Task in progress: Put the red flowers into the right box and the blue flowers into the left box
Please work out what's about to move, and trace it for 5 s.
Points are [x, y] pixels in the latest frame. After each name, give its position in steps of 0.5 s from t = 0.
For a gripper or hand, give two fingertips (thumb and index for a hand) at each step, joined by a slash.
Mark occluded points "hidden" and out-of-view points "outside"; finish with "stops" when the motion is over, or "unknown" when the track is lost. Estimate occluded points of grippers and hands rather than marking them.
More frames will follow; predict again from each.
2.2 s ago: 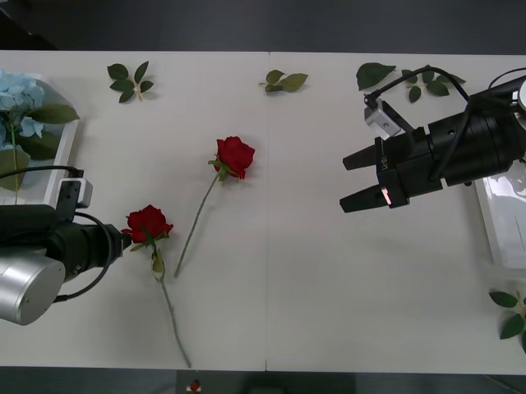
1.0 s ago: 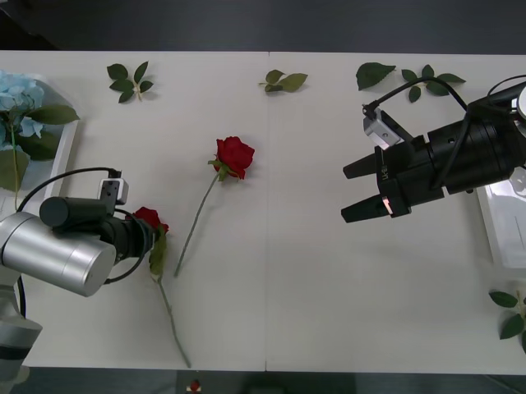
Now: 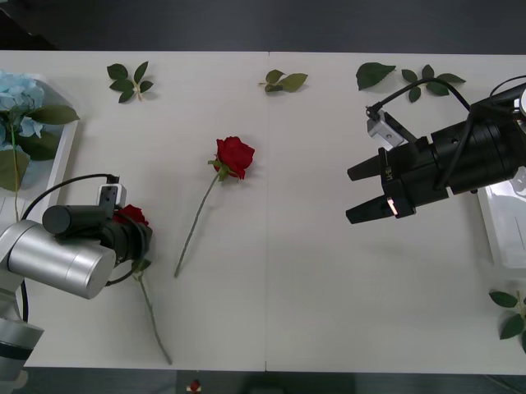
red rose with leafy stem: [138, 263] [148, 252] [158, 241] [168, 230] [211, 196] [254, 161] [282, 148] [295, 146] [296, 146] [297, 146] [301, 142]
robot's left gripper: [143, 236]/[121, 237] [142, 237]/[131, 238] [148, 219]/[136, 220] [169, 195]/[158, 197] [231, 140]/[223, 140] [256, 124]/[249, 123] [285, 106]/[278, 107] [297, 108]/[289, 109] [298, 108]/[290, 109] [298, 108]/[290, 109] [269, 129]/[250, 131]
robot's right gripper: [347, 214]/[348, 177] [347, 213]/[348, 177] [348, 213]/[349, 177] [362, 225]/[362, 194] [366, 230]/[365, 199] [359, 279]/[353, 250] [320, 268]/[321, 242] [297, 246]/[301, 223] [283, 239]/[288, 223] [285, 223]/[286, 222] [286, 220]/[286, 220]

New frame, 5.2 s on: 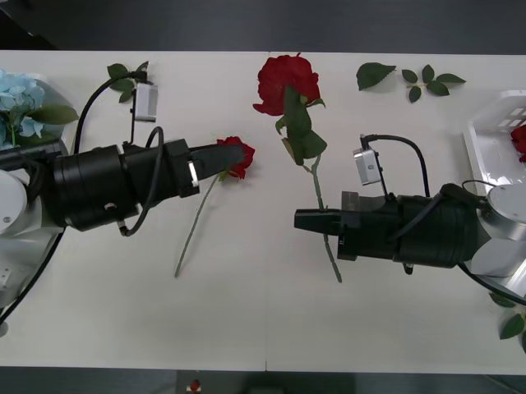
red rose with leafy stem: [302, 140] [479, 111] hidden hidden hidden hidden hidden hidden hidden hidden hidden
red rose with bare stem: [217, 185] [217, 185] [217, 185] [216, 185] [216, 185] [213, 176] [195, 140] [169, 128] [217, 123] [272, 124] [287, 129]
robot's left gripper: [238, 154]/[222, 151] [148, 182]/[125, 168] [179, 155]/[141, 149] [224, 176]/[186, 166] [227, 183]/[209, 178] [221, 178]/[221, 178] [204, 134]/[204, 134] [177, 131]/[177, 131] [249, 113]/[249, 114] [288, 119]/[287, 120] [299, 128]/[298, 128]
robot's right gripper: [295, 216]/[295, 216] [484, 174]/[485, 174] outside outside outside outside [494, 202]/[496, 187] [415, 214]/[403, 199] [351, 215]/[341, 201] [283, 202]/[287, 185] [259, 223]/[268, 203]

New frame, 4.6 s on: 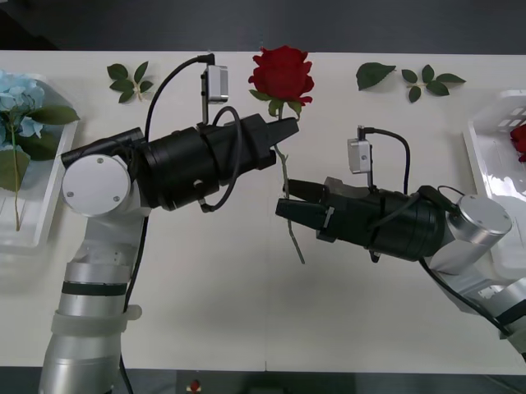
red rose with bare stem: [283, 124] [287, 129] [289, 128] [313, 125] [362, 118] [491, 82] hidden hidden hidden hidden hidden
robot's left gripper: [294, 122]/[294, 122] [299, 127]/[298, 128] [300, 124]/[300, 124] [302, 113]/[287, 117] [176, 168]/[162, 157] [99, 155]/[83, 138] [141, 175]/[129, 151] [153, 165]/[140, 142] stops
robot's right gripper: [276, 202]/[282, 184] [253, 229]/[264, 207] [241, 203]/[245, 197] [243, 202]/[243, 202] [313, 199]/[314, 198] [508, 164]/[509, 164] outside outside outside outside [495, 200]/[502, 187]

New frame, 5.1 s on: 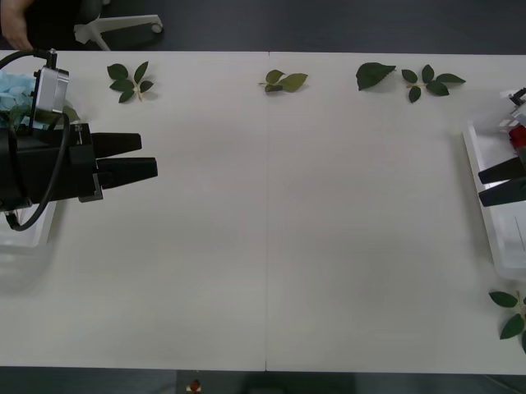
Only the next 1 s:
human hand: [31, 48]/[22, 50] [61, 9]/[54, 11] outside
robot's right gripper: [483, 198]/[483, 181] [406, 170]/[407, 143] [369, 181]/[368, 137]

